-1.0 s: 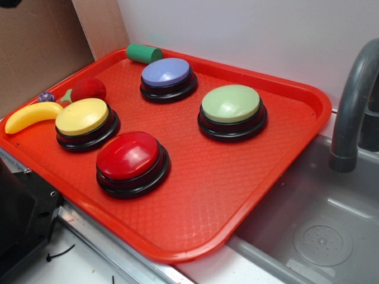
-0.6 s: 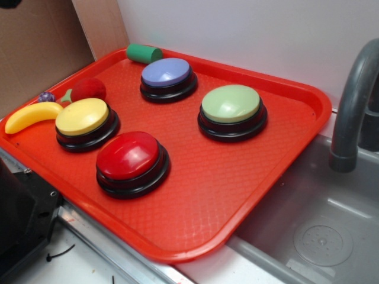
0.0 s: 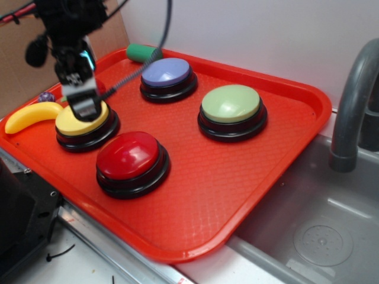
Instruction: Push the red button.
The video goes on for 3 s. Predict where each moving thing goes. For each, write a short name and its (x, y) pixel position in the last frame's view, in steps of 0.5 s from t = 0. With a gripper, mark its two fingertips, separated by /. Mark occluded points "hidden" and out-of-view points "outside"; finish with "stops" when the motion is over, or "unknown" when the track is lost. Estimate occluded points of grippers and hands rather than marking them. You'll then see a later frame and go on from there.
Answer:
robot's right gripper: (93, 73)/(99, 105) (138, 119)/(140, 155) (152, 135)/(152, 171) (143, 113)/(141, 149) (126, 86)/(124, 118) (115, 68)/(114, 100) (99, 52)/(98, 82)

